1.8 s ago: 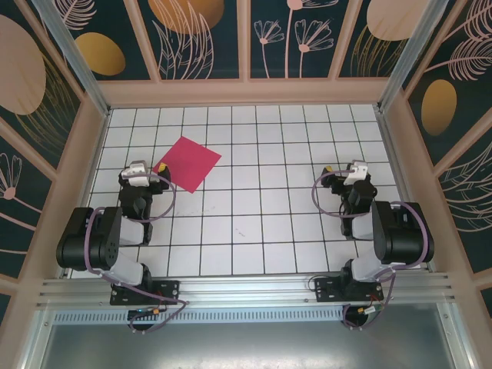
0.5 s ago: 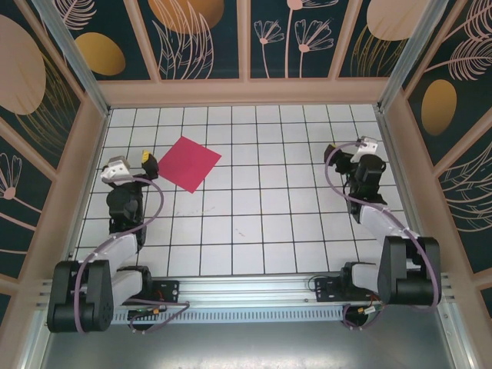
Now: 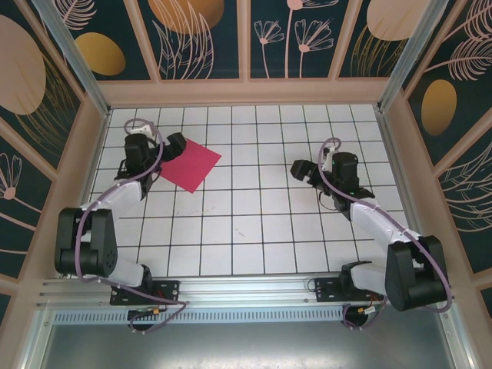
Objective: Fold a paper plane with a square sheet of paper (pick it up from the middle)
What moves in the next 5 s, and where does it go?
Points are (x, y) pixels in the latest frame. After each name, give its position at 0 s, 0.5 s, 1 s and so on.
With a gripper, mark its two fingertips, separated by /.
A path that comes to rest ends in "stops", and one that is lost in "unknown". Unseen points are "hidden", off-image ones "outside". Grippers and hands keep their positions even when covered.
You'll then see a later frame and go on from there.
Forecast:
red paper sheet: (188, 165) (198, 168) (209, 172) (236, 185) (251, 192) (251, 192) (254, 194) (259, 197) (262, 197) stops
robot's left gripper: (161, 146)/(180, 137) (177, 174)/(198, 165) (188, 181)/(209, 173) (235, 202)/(255, 193) (232, 184)/(252, 174) (230, 189)/(248, 184) (240, 203)/(256, 198) (240, 207)/(258, 200) (200, 191)/(221, 179) (192, 192)/(214, 181) (191, 194)/(214, 184)
robot's right gripper: (295, 165)/(314, 173) (279, 176)/(300, 182) (281, 178)/(302, 186) (287, 181)/(307, 191) (280, 187)/(292, 196) (268, 184)/(280, 194) (266, 180)/(278, 190) (272, 174)/(287, 182) (260, 174)/(282, 178) (252, 192)/(275, 195) (254, 193)/(273, 194)

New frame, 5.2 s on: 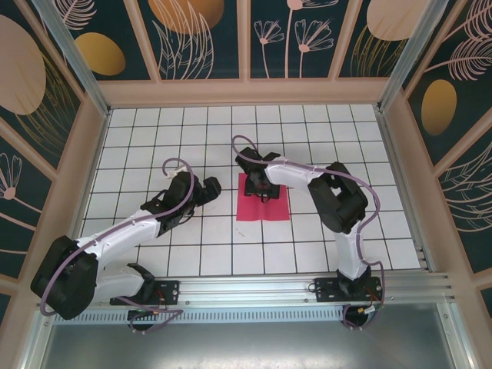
red paper sheet: (263, 197) (257, 196) (247, 193) (261, 198) (264, 199) (267, 200) stops
robot's left gripper: (192, 195)/(214, 184) (192, 195)/(215, 184) (195, 195)/(217, 185) (212, 193)/(231, 184) (223, 190)/(239, 183) (235, 190)/(247, 185) (241, 191)/(251, 187) stops
robot's right gripper: (254, 193)/(271, 194) (250, 190)/(261, 191) (248, 184)/(257, 189) (264, 190)/(277, 198) (277, 193)/(292, 200) (276, 196)/(292, 202) stops

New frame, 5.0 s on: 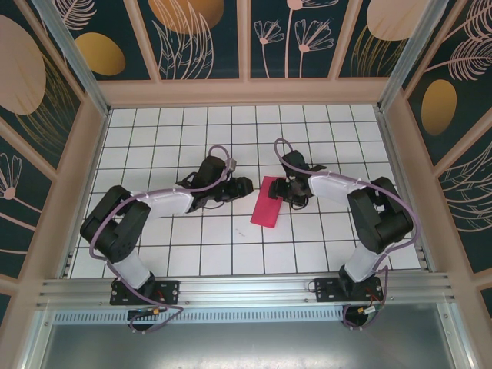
robot's left gripper: (244, 192)/(253, 188) (246, 192)/(255, 189) (248, 194)/(256, 191) (261, 191)/(263, 190) (262, 196)/(263, 196) stops
robot's right gripper: (273, 195)/(289, 200) (273, 196)/(289, 200) (273, 196)/(289, 200) (273, 196)/(289, 200) (273, 196)/(289, 200) (273, 196)/(289, 200) (273, 181)/(286, 186) (274, 189)/(284, 193) (273, 191)/(279, 194) stops

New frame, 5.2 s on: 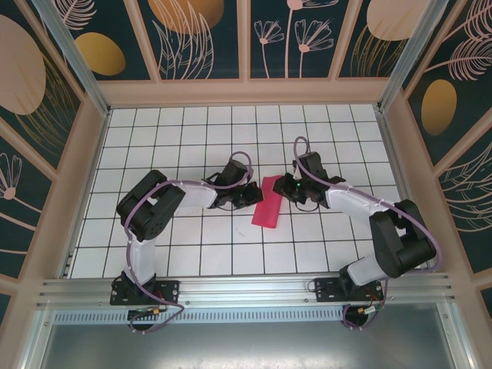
robot's right gripper: (275, 189)/(279, 191) (273, 193)/(276, 195) (277, 200)/(280, 203) (276, 196)/(280, 198) (276, 208)/(279, 211) (274, 207)/(278, 209) (273, 215)/(276, 218) (270, 210)/(273, 212) (271, 221)/(274, 223) (269, 225)/(273, 228) (274, 208)/(278, 211)

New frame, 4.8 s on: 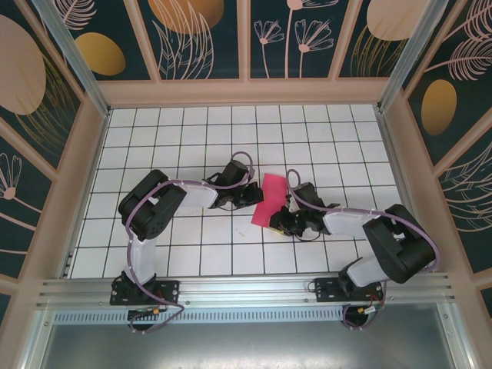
robot's right gripper: (269, 226)/(273, 228) (278, 197)/(282, 199) (281, 203)/(284, 205) (278, 187)/(281, 190) (279, 193)/(282, 195) (281, 183)/(284, 185) (282, 185)/(286, 188) (283, 181)/(287, 183) (284, 176)/(287, 179) (285, 179)/(288, 182) (287, 170)/(293, 174)

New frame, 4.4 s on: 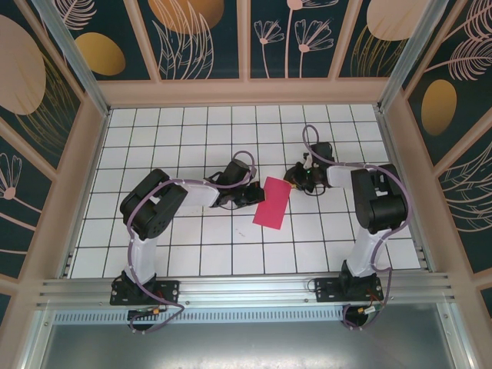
robot's left gripper: (264, 199)/(264, 199) (263, 199)/(266, 198) (253, 198)/(260, 195) (250, 200)/(259, 197) (253, 200)/(261, 197) (257, 200)/(265, 197) (260, 201)/(266, 198) (261, 201)/(266, 199) (263, 199)/(269, 196) (263, 198)/(270, 194) (266, 195)/(270, 193)
robot's right gripper: (285, 180)/(288, 182) (286, 173)/(291, 177) (279, 191)/(285, 194) (280, 201)/(287, 204) stops

